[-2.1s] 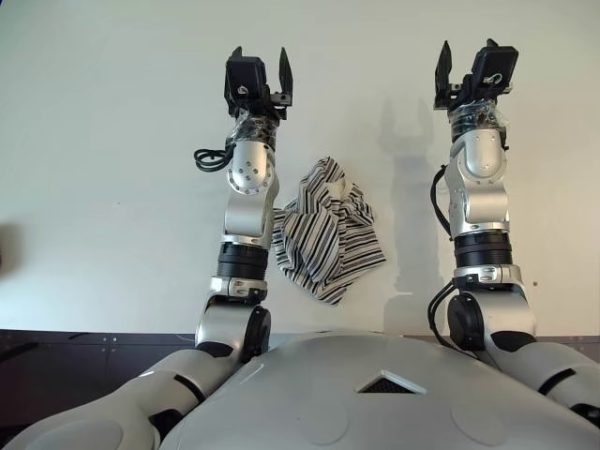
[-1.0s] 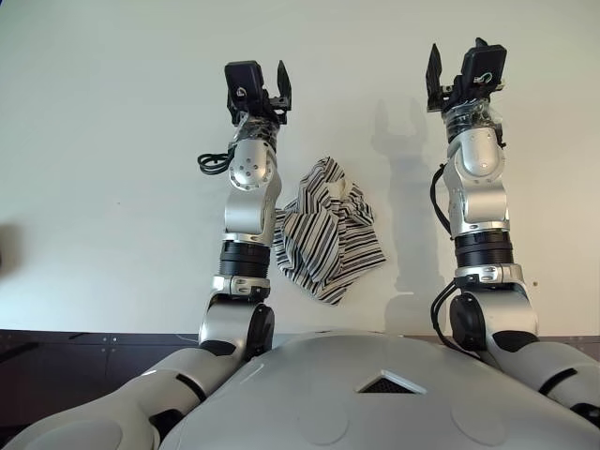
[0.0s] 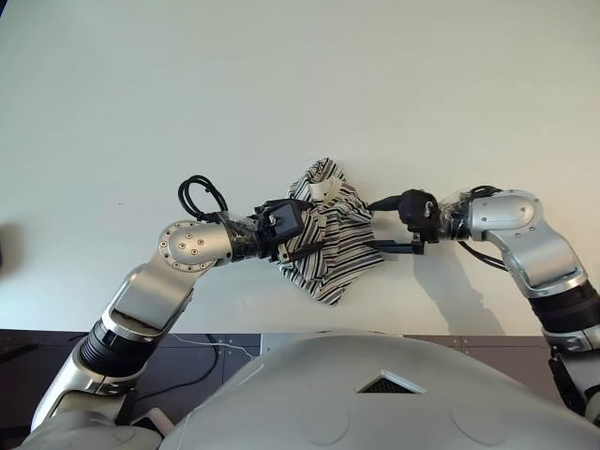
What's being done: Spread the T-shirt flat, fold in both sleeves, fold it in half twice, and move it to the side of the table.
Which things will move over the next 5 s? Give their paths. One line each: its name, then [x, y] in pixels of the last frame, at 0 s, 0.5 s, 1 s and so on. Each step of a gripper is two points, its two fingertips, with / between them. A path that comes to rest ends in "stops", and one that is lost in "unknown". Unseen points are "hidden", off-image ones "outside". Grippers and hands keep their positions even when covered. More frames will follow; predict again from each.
black and white striped T-shirt: [324, 234] [349, 221] [373, 208] [373, 208] [373, 208] [373, 208] [374, 209] [378, 215] [381, 220] [380, 220] [378, 213]
left gripper: [314, 204]/[325, 244] [307, 214]/[319, 251] [300, 223]/[313, 258] [306, 184]/[322, 223] [298, 113]/[320, 154] [301, 116]/[321, 157] [299, 123]/[319, 162] [300, 160]/[317, 189] [299, 190]/[314, 209] [297, 189]/[311, 201] [300, 180]/[304, 184]
right gripper: [367, 207]/[364, 244] [414, 201]/[406, 237] [460, 194]/[448, 230] [457, 178]/[441, 197] [447, 170]/[430, 190] [434, 179]/[422, 196] [431, 184]/[426, 193] [438, 184]/[434, 190] [444, 183]/[440, 188] [443, 183]/[440, 188] [447, 176]/[443, 182]

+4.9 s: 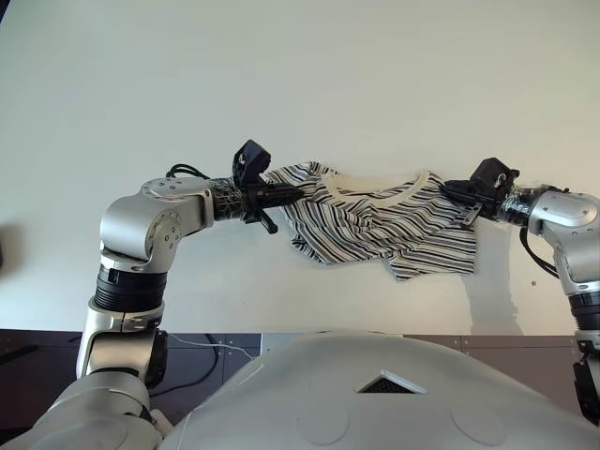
black and white striped T-shirt: [379, 219] [377, 189] [379, 114] [382, 39] [374, 53] [363, 89] [356, 103] [353, 108] [351, 113] stops
left gripper: [301, 190]/[305, 194] [295, 140]/[301, 144] outside outside outside [269, 0]/[273, 3] [268, 0]/[273, 0] [285, 41]/[291, 50] [295, 114]/[300, 127] [300, 189]/[302, 203] [299, 189]/[301, 201]
right gripper: [443, 183]/[440, 188] [461, 147]/[457, 154] outside outside outside [478, 0]/[474, 0] [434, 0]/[430, 0] [435, 46]/[430, 57] [435, 109]/[430, 123] [433, 169]/[431, 182] [430, 170]/[427, 184]

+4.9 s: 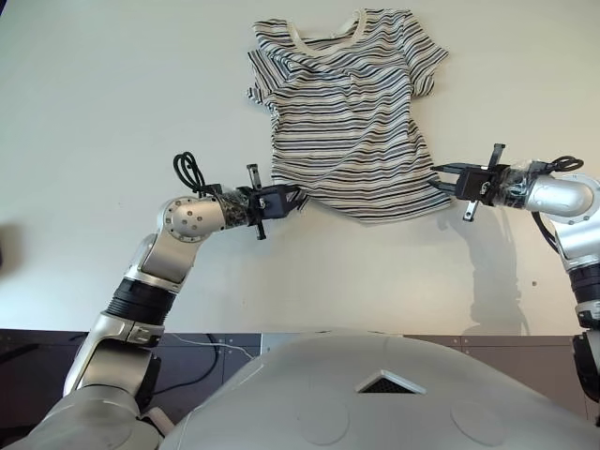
black and white striped T-shirt: [351, 116] [350, 118] [358, 150] [366, 181] [369, 193] [362, 189] [353, 185] [351, 185] stops
left gripper: [301, 188]/[304, 200] [289, 196]/[288, 208] [281, 156]/[283, 169] [273, 116]/[278, 131] [272, 109]/[277, 124] [254, 116]/[260, 131] [226, 83]/[236, 95] [202, 131]/[215, 137] [209, 135]/[217, 140] [223, 131]/[227, 136] [218, 131]/[221, 134]
right gripper: [430, 168]/[427, 182] [430, 177]/[426, 190] [441, 145]/[435, 159] [451, 113]/[445, 129] [463, 102]/[457, 117] [476, 73]/[468, 86] [515, 46]/[502, 58] [578, 59]/[560, 68] [564, 67]/[547, 77] [548, 71]/[532, 80] [540, 74]/[524, 83]

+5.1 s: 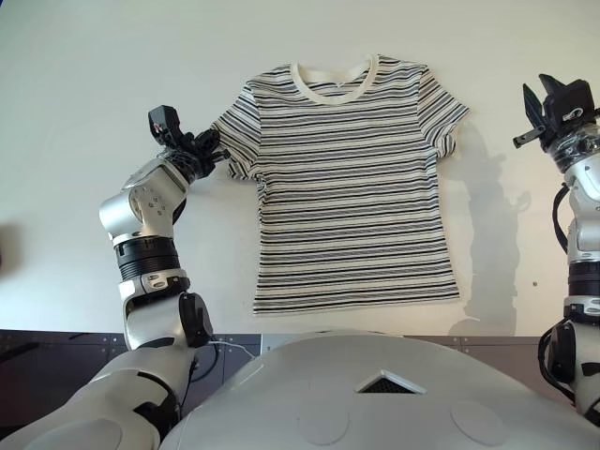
left gripper: [216, 130]/[219, 134] [247, 82]/[251, 87] [290, 91]/[294, 96] [285, 94]/[298, 101] [289, 98]/[304, 104] [291, 101]/[306, 109] stops
right gripper: [539, 74]/[523, 83] [532, 82]/[517, 91] [518, 89]/[503, 97] [477, 112]/[474, 121] [465, 111]/[463, 118] [465, 91]/[462, 97] [451, 93]/[450, 102] [462, 110]/[461, 119] [454, 105]/[451, 111] [422, 102]/[419, 108] [389, 98]/[391, 108]

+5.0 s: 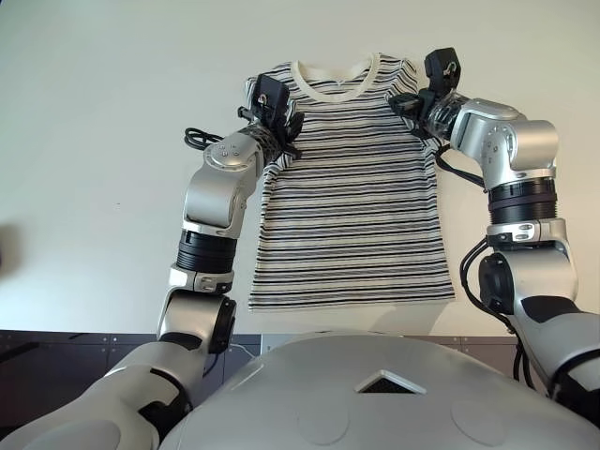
left gripper: [290, 104]/[304, 112] [288, 107]/[302, 115] [272, 131]/[286, 142] [275, 169]/[285, 179] [249, 263]/[249, 280] [255, 294]/[247, 313] [267, 291]/[257, 308] stops
right gripper: [389, 98]/[391, 108] [414, 68]/[417, 80] [420, 139]/[413, 147] [416, 153]/[409, 163] [456, 189]/[450, 199] [468, 196]/[462, 205] [466, 216]/[463, 227] [468, 259]/[469, 271] [456, 278]/[458, 290] [440, 291]/[442, 302] [439, 279]/[441, 291]

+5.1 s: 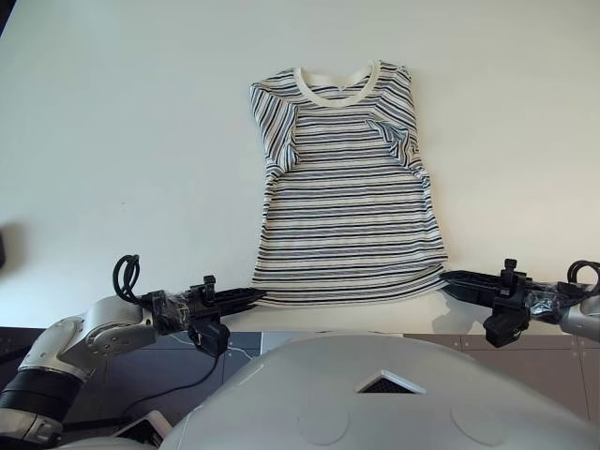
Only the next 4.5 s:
black and white striped T-shirt: [346, 189] [346, 189] [346, 190] [351, 198] [356, 193] [348, 151] [344, 134] [345, 137] [344, 140] [349, 142]
left gripper: [267, 292]/[258, 304] [266, 292]/[258, 304] [266, 292]/[258, 304] [267, 301]/[260, 312] [262, 256]/[257, 265] [240, 133]/[239, 141] [239, 82]/[242, 90] [247, 91]/[251, 99] [235, 85]/[247, 96] [282, 131]/[288, 154]
right gripper: [440, 276]/[442, 288] [442, 269]/[449, 283] [438, 278]/[447, 292] [449, 297]/[458, 308] [473, 223]/[481, 234] [463, 84]/[464, 94] [438, 40]/[436, 49] [428, 49]/[426, 57] [428, 40]/[423, 52] [428, 78]/[423, 94]

